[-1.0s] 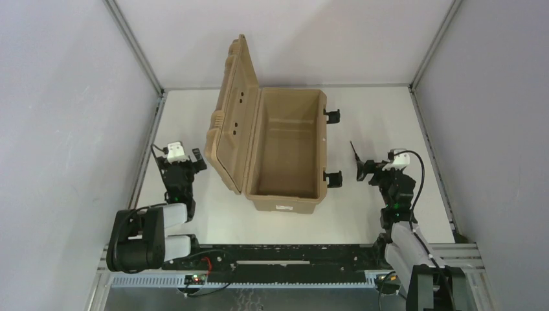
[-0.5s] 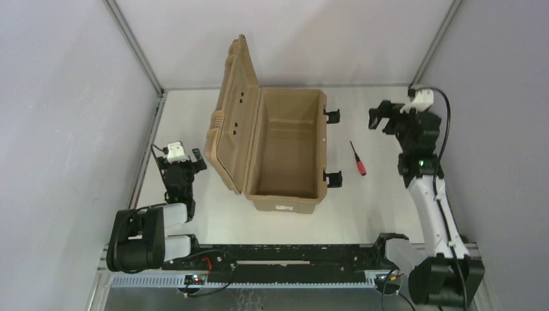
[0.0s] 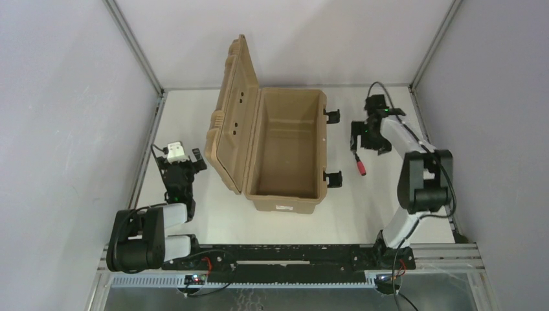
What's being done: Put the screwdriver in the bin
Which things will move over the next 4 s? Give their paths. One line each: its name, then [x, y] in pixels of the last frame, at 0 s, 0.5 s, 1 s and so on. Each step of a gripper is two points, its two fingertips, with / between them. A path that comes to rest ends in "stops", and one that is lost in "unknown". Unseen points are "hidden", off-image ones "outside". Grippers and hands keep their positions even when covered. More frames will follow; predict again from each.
red-handled screwdriver: [358, 159] [358, 159] [365, 113] [332, 115] [284, 151] [288, 155] stops
right gripper: [353, 150]/[380, 154] [355, 166]/[365, 165] [361, 121]/[370, 123] [327, 123]/[336, 125] [281, 158]/[291, 157] [285, 162]/[295, 161] [284, 157]/[300, 157] [293, 132]/[319, 133] [343, 123]/[360, 128]

